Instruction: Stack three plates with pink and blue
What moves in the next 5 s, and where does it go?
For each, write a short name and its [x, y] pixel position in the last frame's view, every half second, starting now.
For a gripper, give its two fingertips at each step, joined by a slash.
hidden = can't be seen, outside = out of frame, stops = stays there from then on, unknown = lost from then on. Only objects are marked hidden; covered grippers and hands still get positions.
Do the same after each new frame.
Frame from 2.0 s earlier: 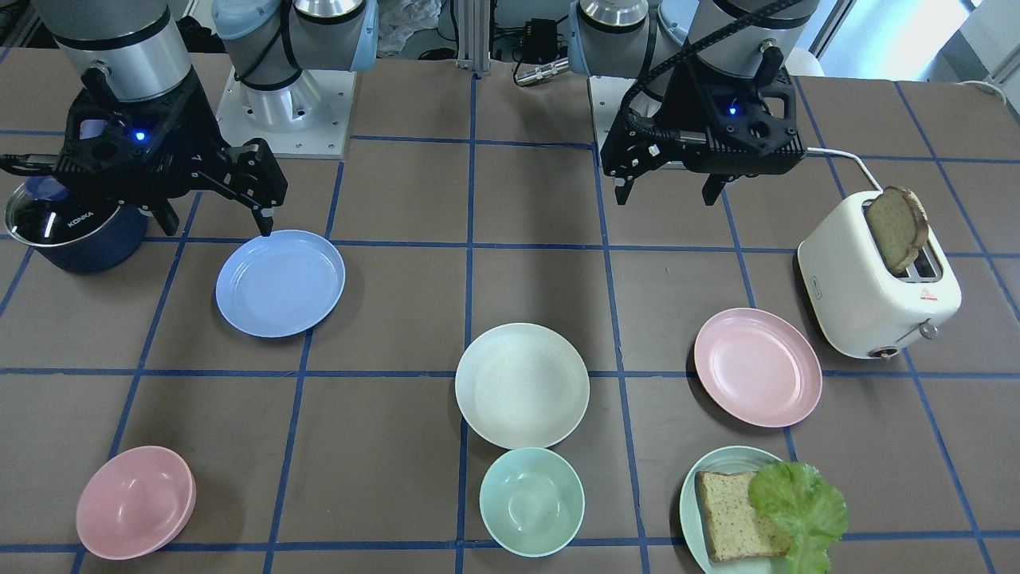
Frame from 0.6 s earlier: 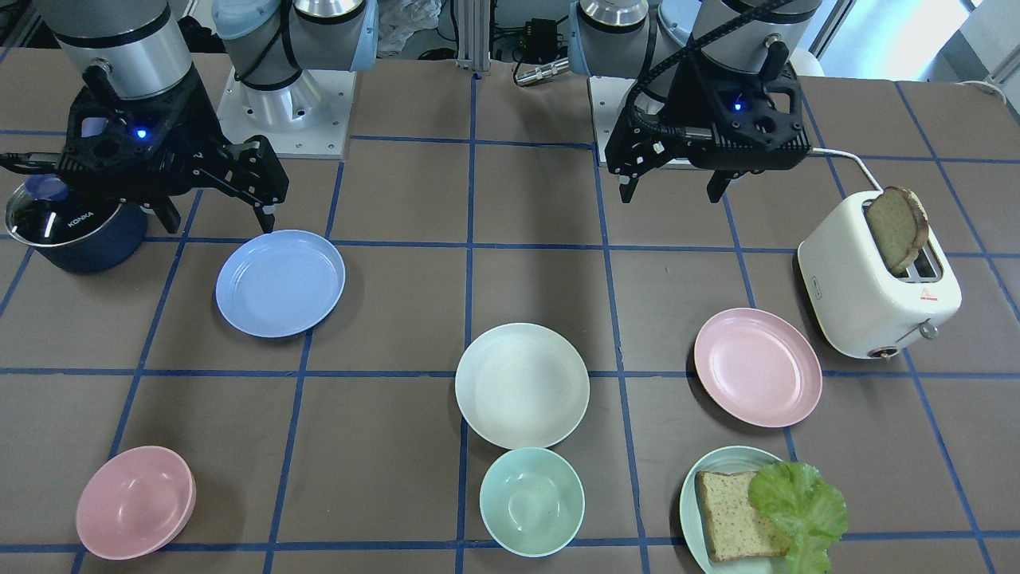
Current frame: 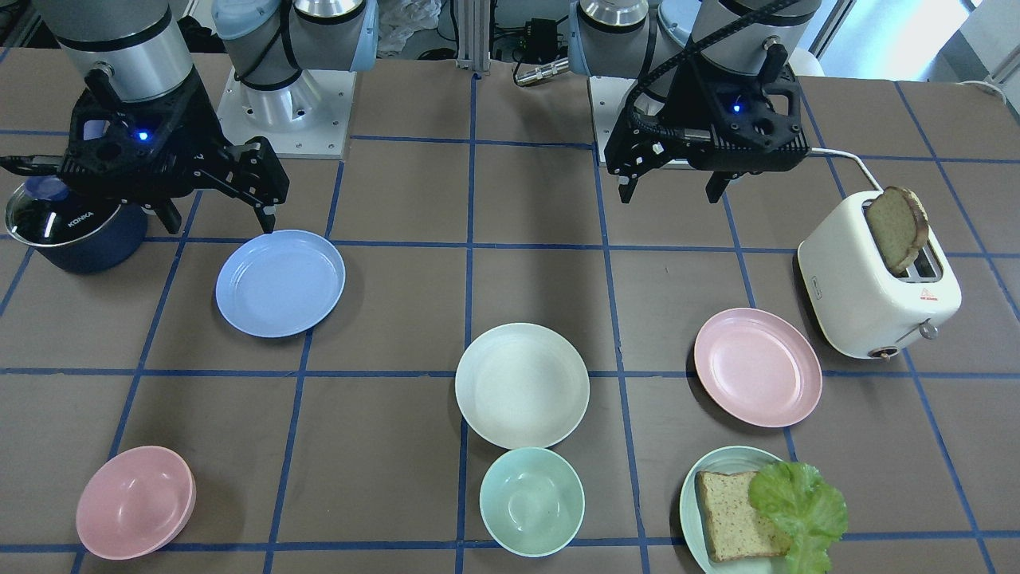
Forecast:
pink plate: [757, 367] [757, 367] [757, 367] [757, 367] [757, 367] [757, 367] [757, 369] [759, 374] [729, 376] [686, 382] [611, 398]
robot's left gripper: [706, 198]/[627, 198] [707, 196]/[628, 196] [711, 206]/[633, 208] [713, 257]/[640, 260] [715, 331]/[650, 332] [721, 363]/[665, 362] [710, 370]/[674, 369] [697, 369]/[690, 369] [683, 367]/[679, 367] [628, 370]/[625, 370] [541, 380]/[538, 380]
robot's right gripper: [267, 227]/[182, 228] [267, 229]/[181, 229] [267, 229]/[181, 229] [267, 229]/[182, 229] [268, 229]/[183, 229] [268, 229]/[183, 229] [268, 228]/[183, 228] [262, 226]/[177, 226] [256, 223]/[170, 222] [224, 241]/[141, 238] [181, 248]/[108, 245]

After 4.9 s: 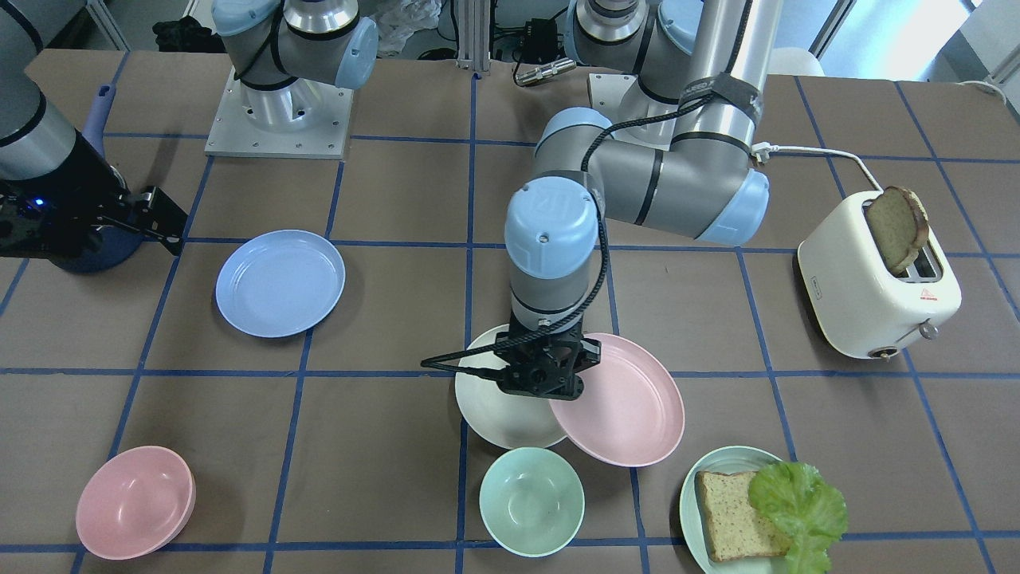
pink plate: [617, 399] [557, 388] [531, 384] [527, 383] stops
blue plate: [280, 282] [280, 282] [280, 282] [280, 282] [280, 282] [280, 284] [279, 288] [319, 311] [371, 339] [429, 364] [499, 380]
robot's left gripper: [550, 380]/[547, 380] [483, 375]/[480, 374] [472, 354]/[465, 353] [507, 360]/[461, 354] [605, 331]/[534, 329] [688, 281]/[612, 279] [688, 203]/[609, 197] [692, 206]/[614, 198] stops
robot's right gripper: [178, 248]/[104, 245] [208, 248]/[143, 245] [224, 255]/[166, 251] [229, 264]/[177, 259] [238, 288]/[190, 284] [239, 287]/[208, 285] [228, 283]/[225, 283] [224, 279]/[222, 279] [280, 300]/[278, 299] [370, 345]/[367, 345] [436, 354]/[434, 353]

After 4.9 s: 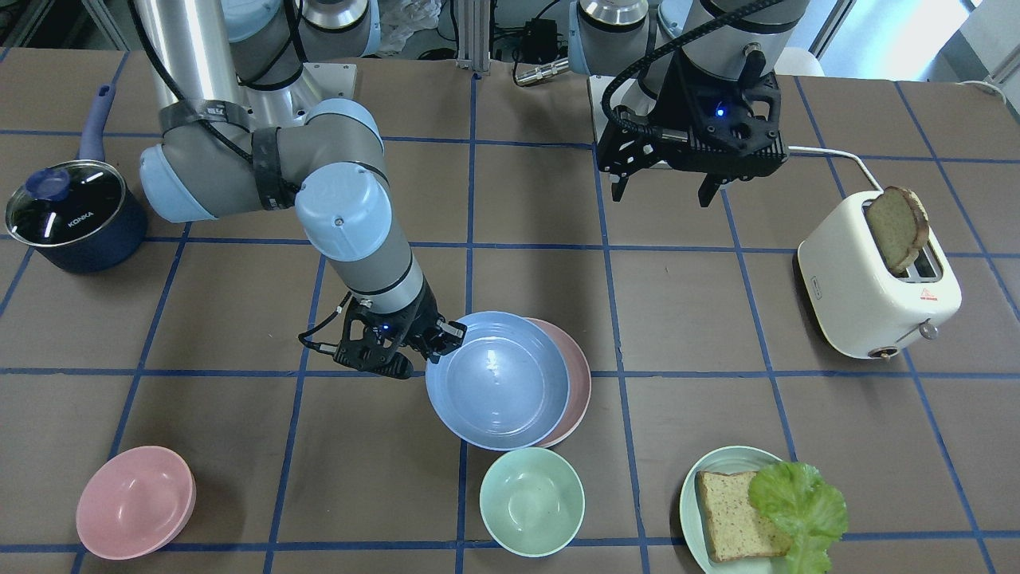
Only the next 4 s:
blue plate: [497, 379] [514, 381] [521, 381] stops
robot's right gripper: [432, 354]/[430, 354] [452, 356]/[449, 356] [460, 360]/[448, 357] [406, 392]/[343, 386] [298, 350]/[216, 349] [229, 274]/[138, 278] [230, 230]/[140, 235] [238, 219]/[151, 224] [238, 217]/[151, 221]

